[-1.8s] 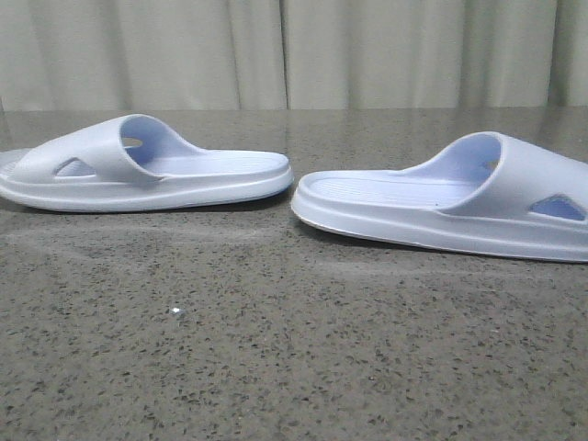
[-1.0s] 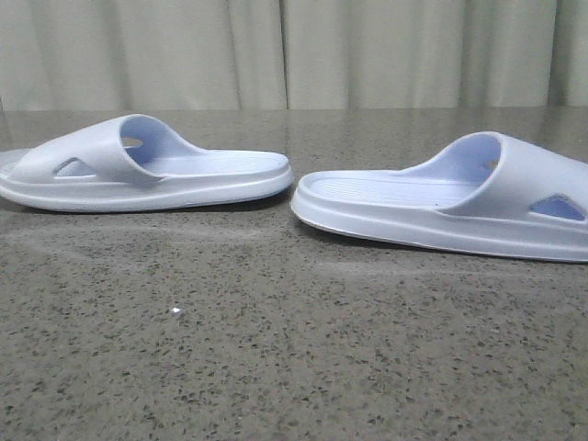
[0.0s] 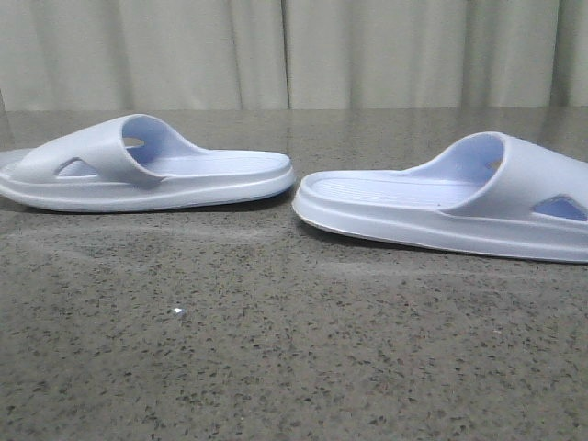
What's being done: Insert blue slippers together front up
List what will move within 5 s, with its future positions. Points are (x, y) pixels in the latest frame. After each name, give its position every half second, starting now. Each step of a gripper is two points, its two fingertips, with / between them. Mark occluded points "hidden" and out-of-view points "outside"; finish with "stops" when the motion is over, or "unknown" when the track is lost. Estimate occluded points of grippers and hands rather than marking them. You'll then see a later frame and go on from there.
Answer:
light blue slipper: (143, 170) (143, 170) (143, 170) (143, 170) (143, 170) (143, 170) (144, 169) (139, 164) (121, 153) (125, 115) (143, 120)
light blue slipper: (458, 203) (458, 203) (458, 203) (458, 203) (456, 202) (453, 202) (452, 201) (450, 197) (437, 117) (404, 59) (335, 85)
left gripper: outside outside outside outside outside outside (17, 121)/(5, 169) (22, 136)/(6, 161) outside outside (33, 49)/(13, 79)
right gripper: outside outside outside outside outside outside outside outside (572, 17)/(586, 39) (540, 18)/(565, 41) (456, 60)/(487, 79)

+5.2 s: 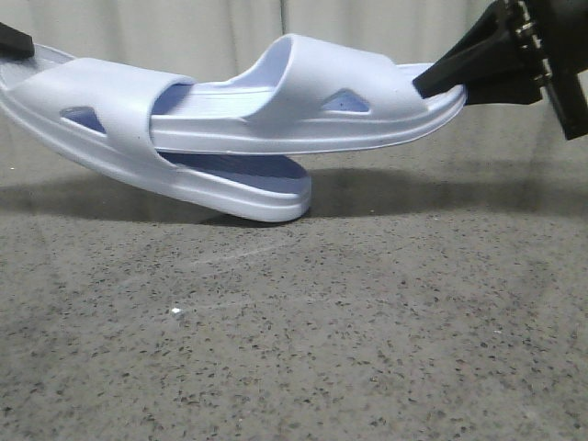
light blue slipper: (150, 139) (158, 143) (164, 145) (167, 153) (170, 162) (173, 172) stops
light blue slipper: (300, 105) (267, 121) (283, 120) (282, 123) (278, 127) (274, 131) stops
left gripper: (33, 49)/(13, 79) (53, 79)/(29, 104) (53, 79)/(28, 105) outside outside outside outside outside outside outside outside
right gripper: (415, 87)/(446, 104) (351, 115)/(380, 125) (435, 33)/(452, 70) outside outside outside outside outside outside outside outside

